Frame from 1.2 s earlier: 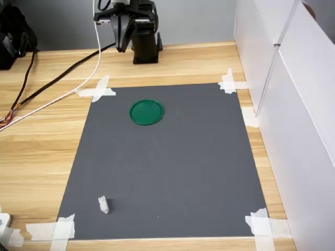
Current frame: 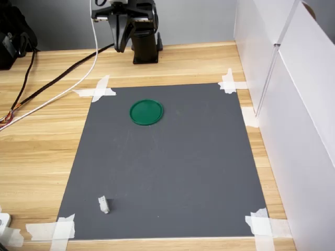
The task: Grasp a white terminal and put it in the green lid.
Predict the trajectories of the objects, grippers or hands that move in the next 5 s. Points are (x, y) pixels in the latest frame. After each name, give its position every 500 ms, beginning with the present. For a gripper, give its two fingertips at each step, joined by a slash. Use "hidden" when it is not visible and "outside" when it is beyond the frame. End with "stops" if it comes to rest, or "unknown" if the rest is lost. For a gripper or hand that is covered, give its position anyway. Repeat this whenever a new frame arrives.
black two-finger gripper: (118, 52)/(122, 52) (107, 71)/(111, 71) (95, 91)/(101, 91) (89, 112)/(94, 111) (80, 121)/(100, 117) (69, 132)/(104, 124) (62, 150)/(102, 138) (64, 172)/(103, 156) (66, 192)/(103, 176) (75, 206)/(109, 189) (84, 213)/(116, 197)

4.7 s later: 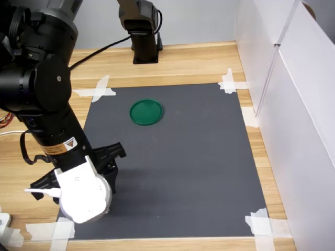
white terminal: hidden hidden hidden hidden hidden (103, 135) (121, 104) (140, 91) (141, 97) (142, 103) (138, 103)
black two-finger gripper: (82, 210)/(115, 193) (86, 216)/(117, 200) (91, 216)/(115, 204) (97, 212)/(110, 206) (92, 188)/(101, 185) (98, 148)/(108, 144) (118, 111)/(127, 107) (137, 97)/(144, 93) (137, 102)/(146, 98) (138, 108)/(148, 102) (129, 92)/(142, 90)

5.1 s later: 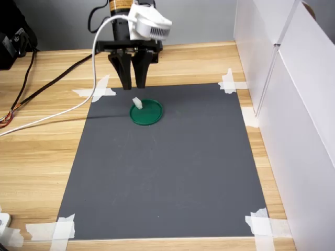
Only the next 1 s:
black two-finger gripper: (128, 89)/(141, 88) (122, 38)/(126, 38) (127, 37)/(130, 37)

